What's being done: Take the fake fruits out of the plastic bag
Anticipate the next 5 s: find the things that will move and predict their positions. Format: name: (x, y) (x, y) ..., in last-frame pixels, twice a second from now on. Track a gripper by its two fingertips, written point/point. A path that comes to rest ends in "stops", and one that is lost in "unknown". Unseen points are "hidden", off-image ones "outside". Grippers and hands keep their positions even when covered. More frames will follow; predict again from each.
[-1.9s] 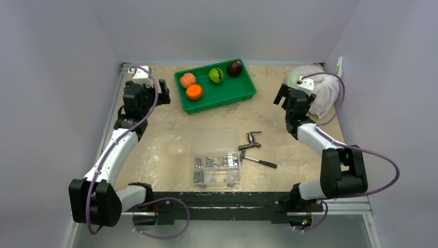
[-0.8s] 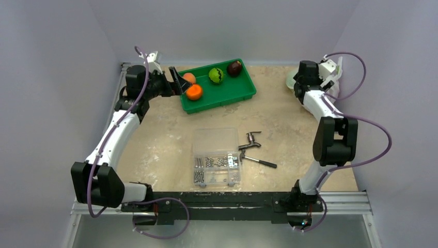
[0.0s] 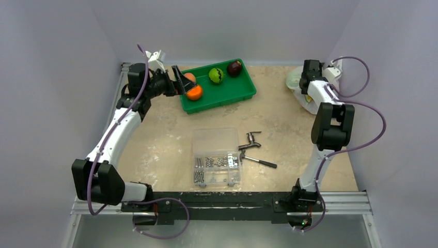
white plastic bag: (313, 89) (309, 99) (298, 118) (288, 123) (283, 125) (283, 125) (281, 124) (274, 123) (272, 124) stops
robot's left gripper: (182, 86)/(195, 84) (183, 85)/(196, 83) (193, 89)/(205, 89) (198, 94)/(211, 94) (203, 95)/(216, 98) (204, 96)/(217, 100) (205, 95)/(217, 99) (221, 108)/(235, 118) (252, 98)/(270, 104) (264, 104)/(281, 102) (277, 103)/(277, 103)
robot's right gripper: (312, 88)/(320, 97) (312, 106)/(312, 106) (289, 131)/(289, 131) (268, 126)/(271, 127) (287, 112)/(299, 119) (293, 118)/(300, 124) (295, 117)/(295, 117) (281, 113)/(281, 113) (279, 112)/(279, 112) (279, 112)/(279, 112) (280, 120)/(280, 120)

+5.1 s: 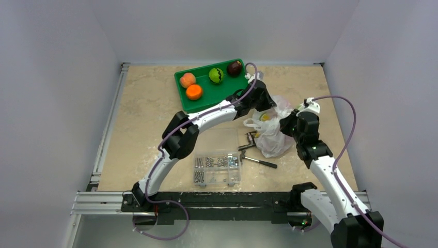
robot's left gripper: (275, 104)/(275, 104) (266, 97)/(266, 97) (264, 97)/(264, 97) (263, 99)/(264, 98) (265, 95)/(283, 101) (274, 94)/(285, 107) (282, 100)/(284, 103) (278, 106)/(278, 106) (268, 92)/(268, 92) (261, 86)/(261, 86) (250, 99)/(263, 100)
robot's right gripper: (281, 121)/(281, 121) (297, 134)/(297, 134) (298, 121)/(303, 126) (282, 116)/(294, 121) (289, 118)/(299, 123) (289, 118)/(299, 122) (287, 119)/(297, 124) (286, 113)/(298, 123) (288, 120)/(288, 120) (299, 133)/(299, 133) (285, 124)/(293, 129)

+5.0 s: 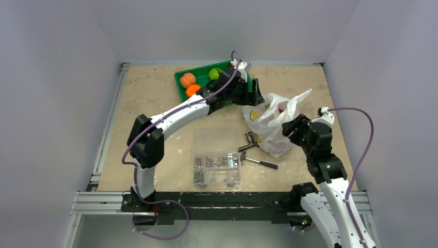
white plastic bag: (273, 124) (274, 125) (274, 125) (277, 118) (281, 108) (286, 112) (290, 117) (291, 118) (290, 118) (285, 120) (276, 121)
robot's left gripper: (249, 99)/(263, 100) (258, 110)/(270, 113) (267, 117)/(278, 120) (271, 122)/(271, 122) (261, 46)/(261, 46) (261, 62)/(261, 62) (251, 87)/(256, 85) (247, 96)/(262, 100) (266, 90)/(268, 90) (245, 84)/(245, 84) (238, 99)/(238, 99)
robot's right gripper: (284, 124)/(293, 129) (290, 111)/(306, 120) (290, 101)/(303, 110) (299, 102)/(299, 102) (339, 62)/(339, 62) (338, 70)/(338, 70) (316, 112)/(328, 119) (291, 105)/(307, 110) (280, 98)/(288, 100) (286, 145)/(286, 145) (291, 122)/(293, 123)

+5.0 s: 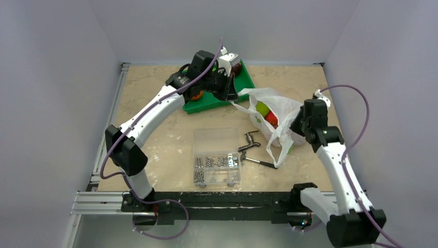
red apple: (271, 119) (272, 120) (273, 125) (273, 123) (272, 125) (272, 124) (271, 124) (270, 122) hidden (278, 112) (270, 82)
green apple: (262, 109) (262, 109) (260, 113) (260, 116) stops
robot's left gripper: (238, 98)/(238, 98) (239, 103)/(239, 103) (237, 95)/(237, 95) (226, 97)/(226, 97) (222, 102)/(236, 105) (214, 127)/(230, 127) (218, 122)/(234, 125) (163, 96)/(187, 101) (150, 97)/(175, 100) (145, 96)/(169, 98) (143, 97)/(168, 97)
robot's right gripper: (293, 124)/(295, 125) (268, 112)/(273, 113) (270, 130)/(274, 132) (287, 122)/(299, 131) (260, 131)/(270, 134) (252, 134)/(263, 137) (264, 121)/(277, 127) (266, 122)/(281, 128) (271, 122)/(276, 124) (276, 117)/(282, 119) (269, 94)/(275, 95)

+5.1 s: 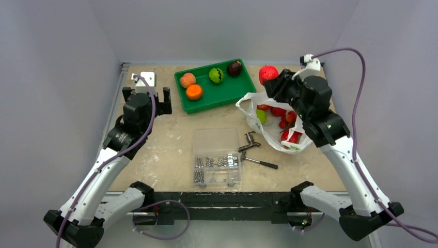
red apple: (268, 75) (236, 73) (217, 83) (215, 95) (213, 94) stops
green apple: (259, 117) (259, 117) (261, 118) (262, 119) (259, 117) (259, 117) hidden (258, 117) (259, 118) hidden (268, 108)
robot's left gripper: (141, 97)/(166, 97) (148, 97)/(171, 97) (153, 96)/(175, 97) (156, 96)/(177, 97) (159, 97)/(180, 99) (163, 98)/(183, 100) stops
robot's right gripper: (267, 82)/(273, 83) (228, 64)/(234, 64) (213, 87)/(219, 86) (209, 86)/(220, 83) (250, 80)/(266, 81) (269, 121)/(277, 122) (242, 129)/(249, 130) (256, 120)/(267, 124) (254, 113)/(267, 119) (253, 110)/(262, 113) (264, 109)/(274, 112)

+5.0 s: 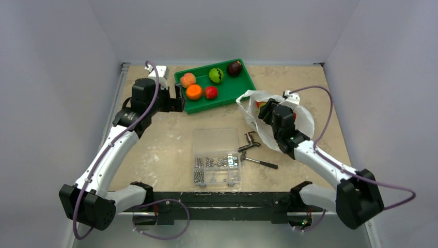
green apple: (267, 108) (278, 103) (253, 60) (232, 60) hidden hidden (243, 88) stops
robot's right gripper: (263, 108)/(273, 111) (275, 103)/(286, 106) (251, 58)/(262, 59) (223, 62)/(233, 62) (230, 82)/(239, 79) (234, 87)/(245, 82) (234, 65)/(252, 61) (270, 102)/(286, 105) (266, 116)/(276, 120) (269, 113)/(278, 120) (275, 105)/(286, 114)

